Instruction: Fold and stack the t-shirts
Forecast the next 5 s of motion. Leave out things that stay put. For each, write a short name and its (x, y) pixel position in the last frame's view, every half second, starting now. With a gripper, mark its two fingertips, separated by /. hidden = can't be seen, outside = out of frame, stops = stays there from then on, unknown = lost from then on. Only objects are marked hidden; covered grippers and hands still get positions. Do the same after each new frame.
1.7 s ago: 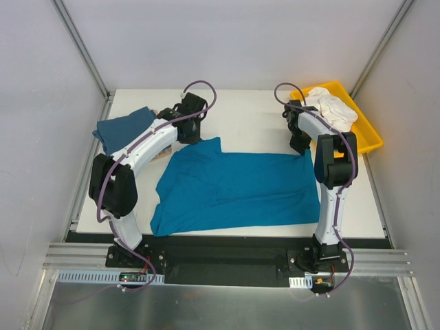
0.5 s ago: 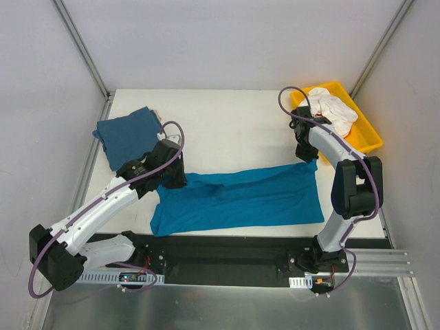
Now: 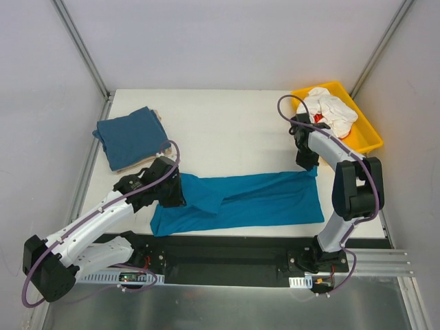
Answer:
teal t-shirt: (239, 202) (239, 202) (240, 199) (241, 195) (248, 184) (246, 179) (245, 179) (245, 177) (243, 173) (238, 162) (237, 161)
robot's left gripper: (185, 203)/(185, 203) (174, 222)/(194, 219) (180, 207)/(204, 204) (192, 184)/(212, 177) (219, 143)/(237, 135) (235, 125)/(248, 112) (231, 118)/(245, 107) (199, 160)/(215, 154) (186, 186)/(204, 179) (182, 184)/(202, 176) (198, 212)/(217, 208)
robot's right gripper: (310, 169)/(310, 169) (307, 178)/(325, 182) (284, 172)/(306, 179) (271, 181)/(292, 188) (268, 192)/(287, 199) (239, 219)/(259, 220) (237, 184)/(259, 182) (230, 183)/(251, 181) (224, 175)/(245, 176) (209, 152)/(230, 156) (248, 161)/(270, 167)

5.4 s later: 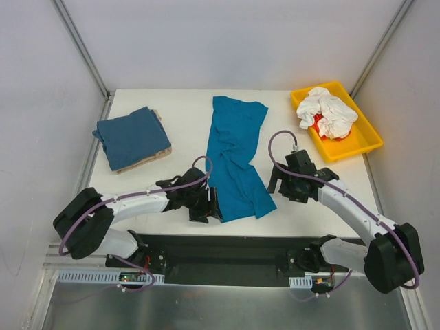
teal t-shirt: (237, 161) (237, 161) (237, 161) (237, 164) (237, 170) (237, 162) (236, 151) (236, 147) stops
robot's left gripper: (209, 221)/(222, 218) (222, 218)/(223, 218) (221, 220)/(221, 220) (219, 221)/(220, 221) (212, 232)/(213, 232) (218, 211)/(219, 211) (218, 173)/(218, 173) (215, 158)/(215, 158) (211, 157)/(221, 154) (202, 166)/(222, 158) (203, 190)/(218, 185)
robot's right gripper: (268, 191)/(290, 198) (269, 197)/(290, 205) (269, 205)/(277, 208) (273, 212)/(273, 212) (267, 237)/(268, 237) (267, 201)/(268, 201) (265, 163)/(265, 163) (259, 147)/(259, 147) (257, 147)/(265, 149) (255, 155)/(275, 161) (259, 188)/(278, 195)

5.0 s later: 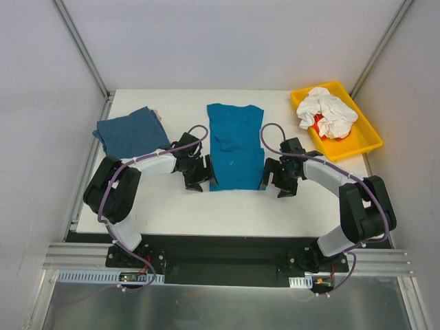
teal t-shirt: (236, 147) (236, 147) (236, 154) (234, 182) (234, 178) (234, 172) (233, 168) (233, 167) (233, 167) (233, 167) (241, 168)
robot's left gripper: (203, 189)/(217, 184) (213, 187)/(213, 187) (213, 193)/(213, 193) (207, 225)/(208, 225) (209, 197)/(210, 197) (202, 164)/(203, 164) (202, 151)/(203, 151) (195, 154)/(215, 146) (193, 168)/(213, 161) (202, 164)/(215, 160) (222, 161)/(222, 161)
robot's right gripper: (259, 188)/(277, 195) (261, 189)/(269, 192) (262, 197)/(262, 197) (270, 225)/(270, 225) (274, 195)/(274, 195) (269, 159)/(269, 159) (262, 144)/(262, 144) (256, 142)/(275, 148) (262, 166)/(283, 171) (275, 175)/(297, 180) (284, 183)/(308, 188)

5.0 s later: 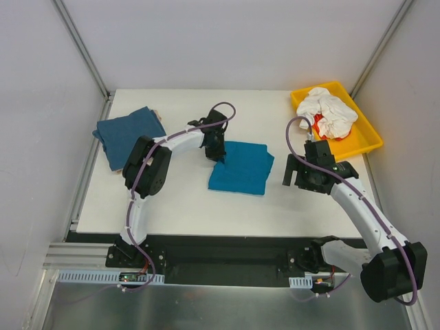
teal t-shirt: (241, 168) (210, 158) (168, 139) (152, 123) (137, 115) (130, 126) (132, 127) (134, 127) (128, 132) stops
robot's left gripper: (222, 161)/(222, 161) (190, 146)/(191, 146) (162, 118)/(163, 118) (147, 97)/(148, 97) (128, 89)/(129, 89) (128, 105)/(129, 105) (132, 98)/(133, 98) (128, 105)/(129, 105) (116, 121)/(118, 120) (105, 128)/(128, 125) (104, 115)/(129, 106)
robot's right gripper: (284, 183)/(308, 188) (290, 187)/(315, 190) (290, 184)/(315, 187) (291, 184)/(315, 187) (292, 184)/(316, 187) (293, 185)/(317, 188) stops

